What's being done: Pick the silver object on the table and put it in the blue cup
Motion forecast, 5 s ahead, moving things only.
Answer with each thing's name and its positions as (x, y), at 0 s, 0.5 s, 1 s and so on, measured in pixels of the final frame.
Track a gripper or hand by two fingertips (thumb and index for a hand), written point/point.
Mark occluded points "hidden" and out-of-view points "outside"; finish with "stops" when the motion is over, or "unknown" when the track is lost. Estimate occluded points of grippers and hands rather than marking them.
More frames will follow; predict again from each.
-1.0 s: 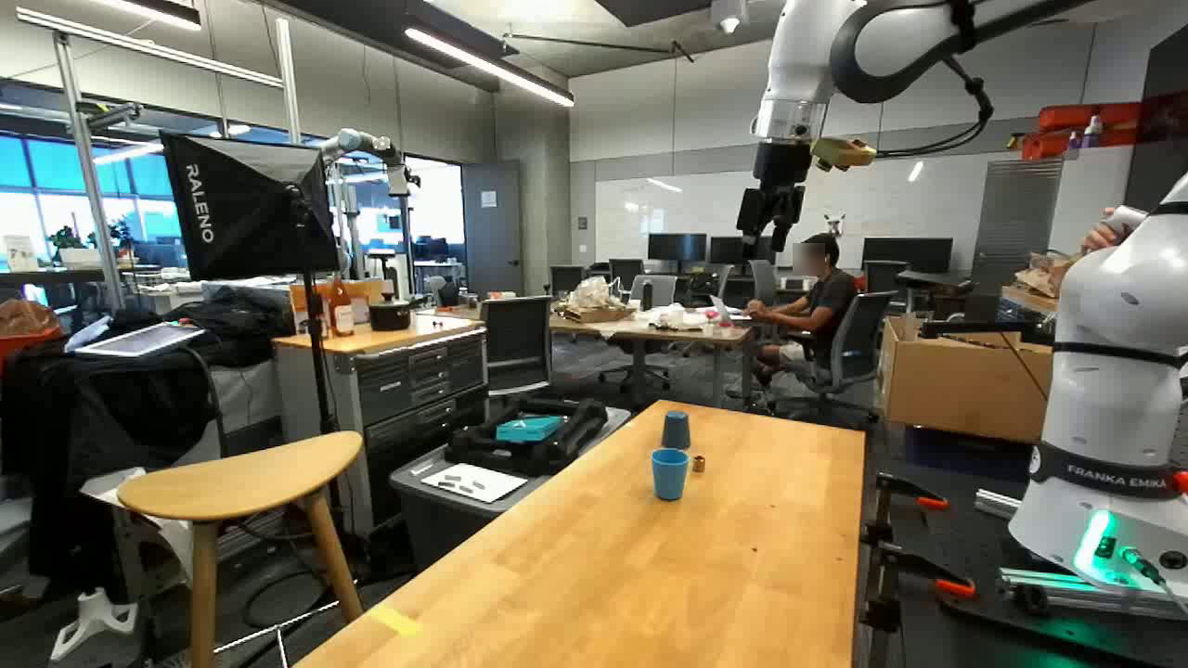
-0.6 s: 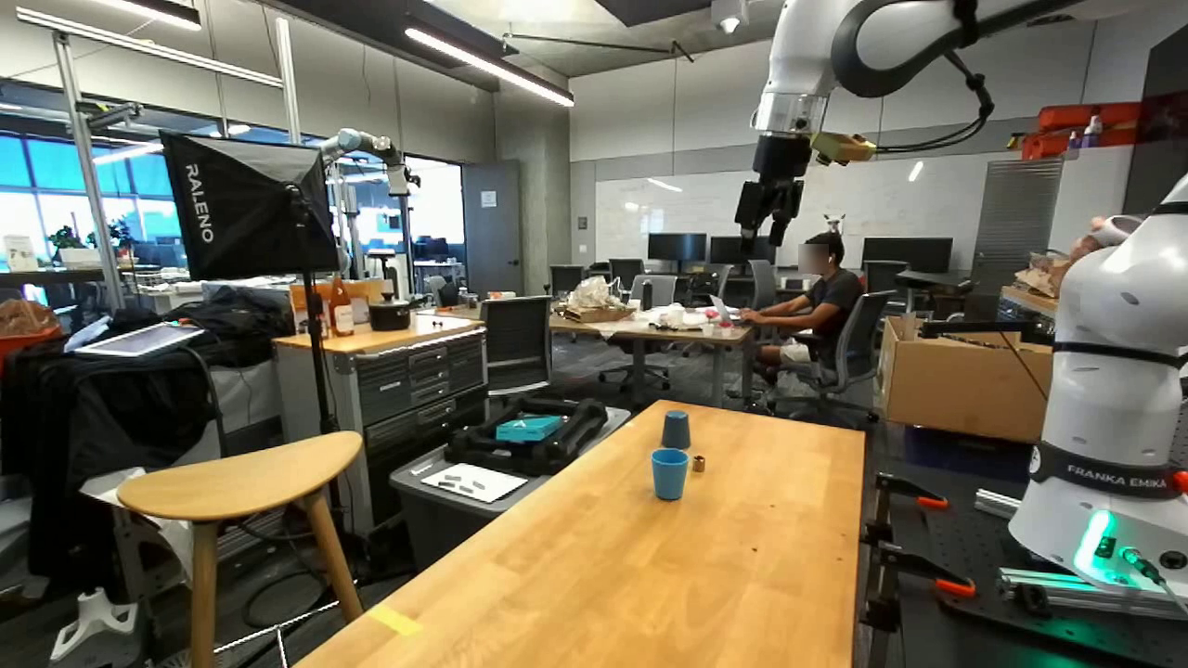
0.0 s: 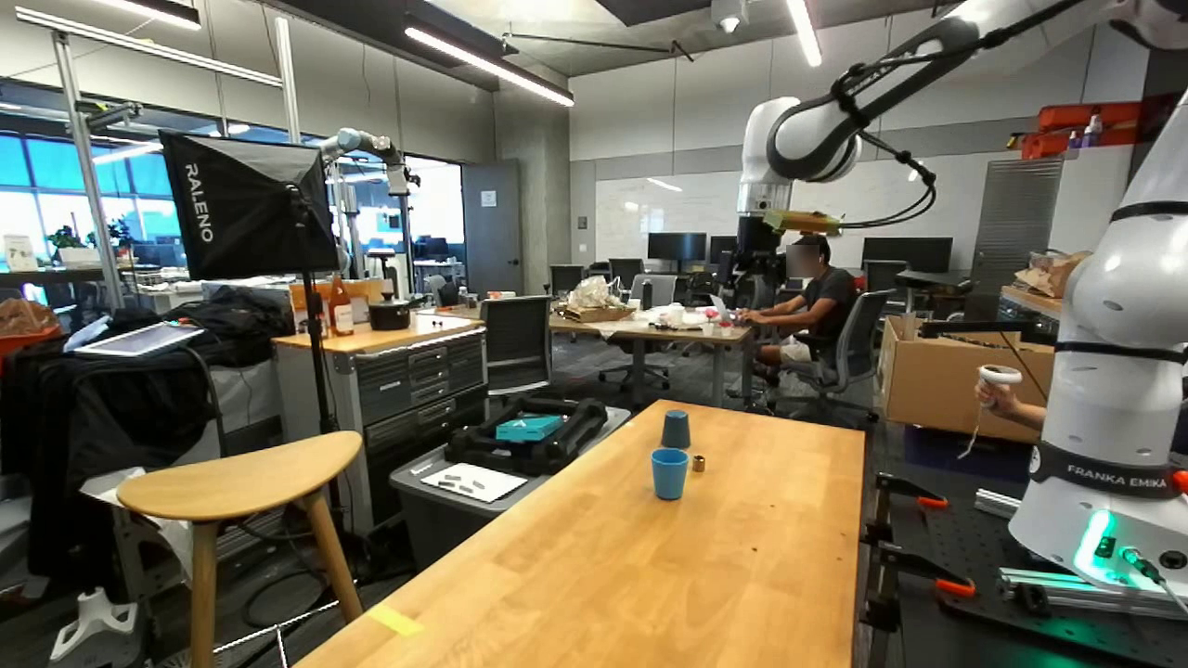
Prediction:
small silver object: (698, 464) (698, 464) (698, 464) (698, 464) hidden hidden hidden hidden hidden (681, 446) (695, 433)
human hand: (995, 382)/(976, 386) (1036, 276)/(1018, 283) (989, 373)/(973, 377) (988, 389)/(972, 392) (981, 383)/(965, 387) (964, 377)/(947, 381) (950, 380)/(936, 386) (952, 389)/(937, 393) (980, 368)/(965, 373) (1019, 334)/(1002, 341) (1008, 331)/(989, 339)
gripper: (767, 307)/(732, 310) (754, 382)/(715, 380) (755, 416)/(715, 418) (751, 450)/(713, 453) (728, 466)/(690, 466) (712, 459)/(674, 457) (695, 455)/(658, 451) (687, 466)/(660, 463) (676, 467)/(663, 465) (688, 456)/(674, 456) (707, 440)/(694, 440)

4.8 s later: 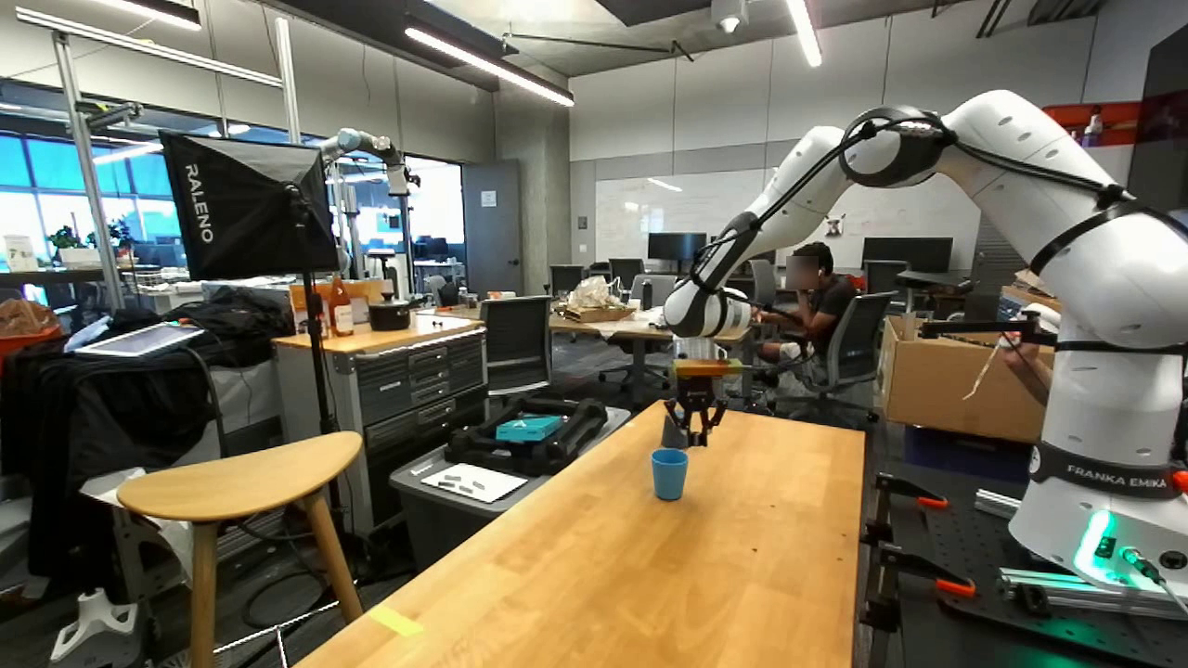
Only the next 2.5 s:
small silver object: (696, 438) (693, 428) (679, 440) (670, 449) hidden hidden
human hand: (1021, 330)/(1002, 338) (990, 333)/(969, 342) (968, 348)/(949, 357) (961, 350)/(943, 359) (987, 315)/(966, 324) (1008, 280)/(984, 289)
gripper: (705, 446)/(691, 446) (701, 436)/(687, 435) (686, 439)/(671, 438) (679, 462)/(665, 461) (692, 457)/(661, 457) (713, 399)/(674, 402)

